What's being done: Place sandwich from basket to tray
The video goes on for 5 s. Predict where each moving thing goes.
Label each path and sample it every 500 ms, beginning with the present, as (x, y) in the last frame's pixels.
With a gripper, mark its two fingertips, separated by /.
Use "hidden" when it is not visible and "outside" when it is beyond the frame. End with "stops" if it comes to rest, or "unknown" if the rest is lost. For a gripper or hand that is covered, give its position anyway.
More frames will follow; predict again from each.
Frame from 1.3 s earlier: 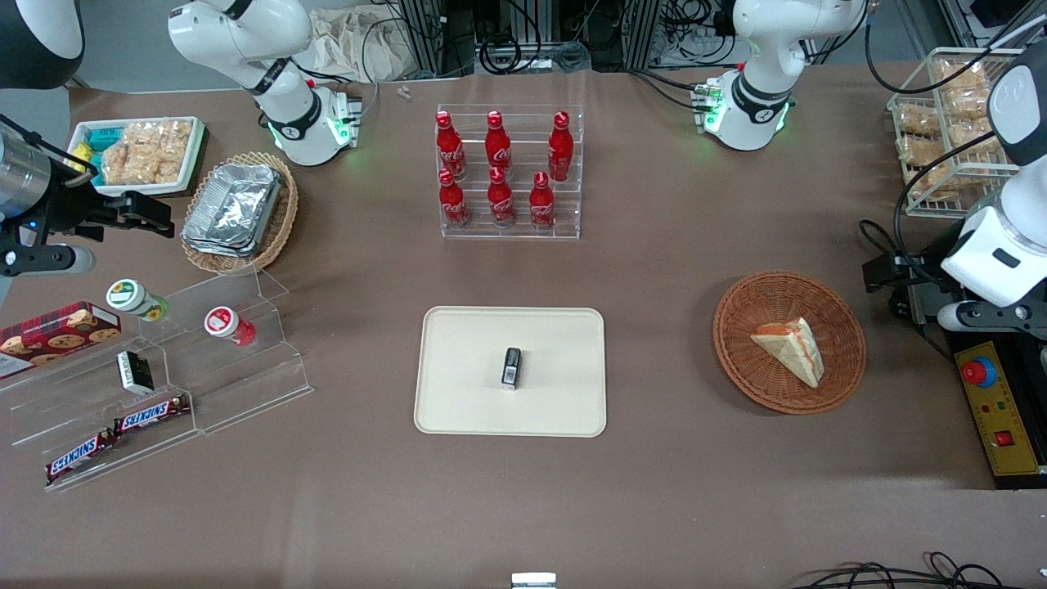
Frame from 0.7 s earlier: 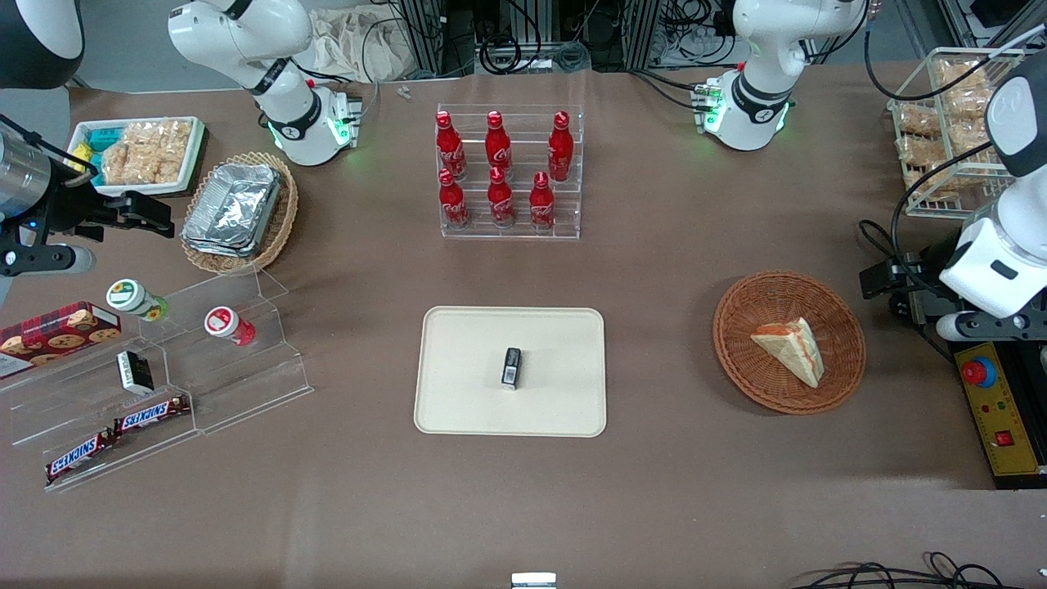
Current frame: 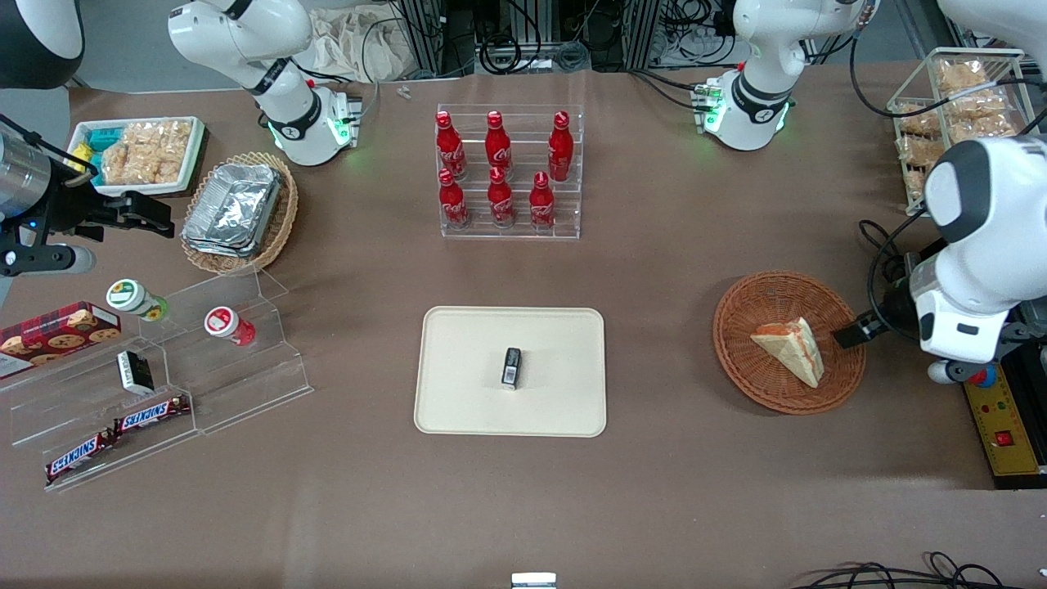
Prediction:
triangular sandwich: (792, 349) (792, 349) (792, 349) (792, 349) (792, 350) (797, 353) (817, 348) (782, 339) hidden hidden hidden
gripper: (843, 346)/(886, 319) (815, 362)/(843, 327) (804, 370)/(829, 335) (797, 374)/(821, 339) (789, 371)/(813, 337) (785, 363)/(795, 349) (824, 351)/(831, 344) (792, 336)/(804, 333) (642, 341)/(653, 341) (586, 364)/(596, 365) (575, 369)/(584, 369)

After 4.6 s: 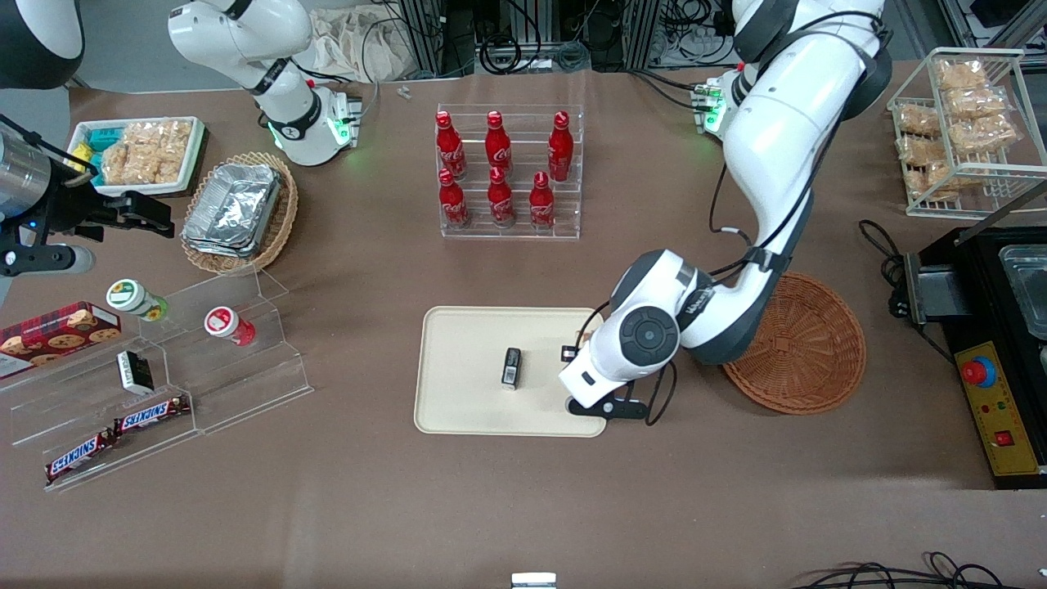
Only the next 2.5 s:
gripper: (584, 366)/(593, 367) (574, 369)/(584, 369) (563, 379)/(597, 381) (622, 384)/(675, 379) (744, 342)/(804, 339) (803, 305)/(863, 306)

